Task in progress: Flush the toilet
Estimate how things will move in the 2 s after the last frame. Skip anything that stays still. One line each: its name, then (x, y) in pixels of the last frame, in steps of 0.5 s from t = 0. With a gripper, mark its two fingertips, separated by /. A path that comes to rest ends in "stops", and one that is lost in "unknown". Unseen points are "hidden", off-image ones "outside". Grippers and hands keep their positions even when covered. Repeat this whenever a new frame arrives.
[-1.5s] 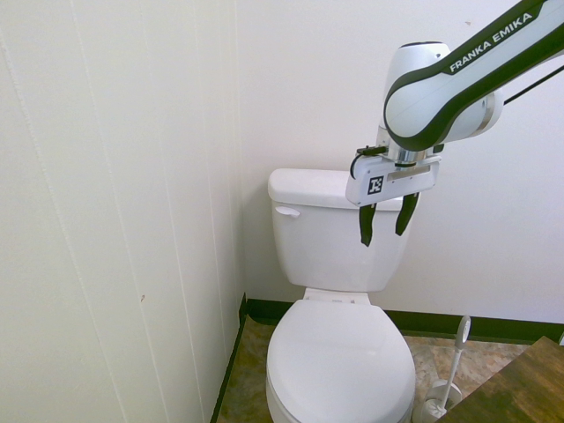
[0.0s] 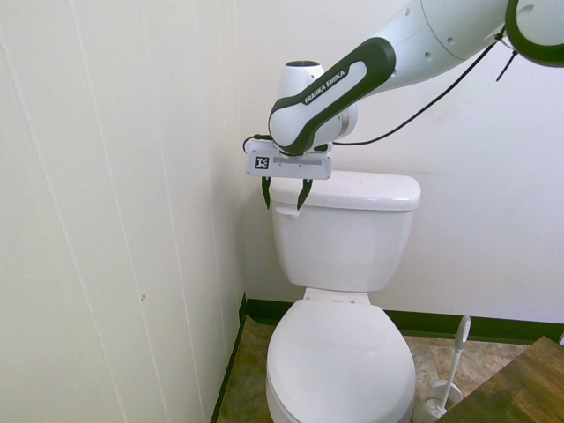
robot gripper: (268, 209)/(298, 210) (272, 204)/(290, 205) (281, 204)/(286, 204) (282, 209)/(284, 209) (281, 213)/(283, 213)

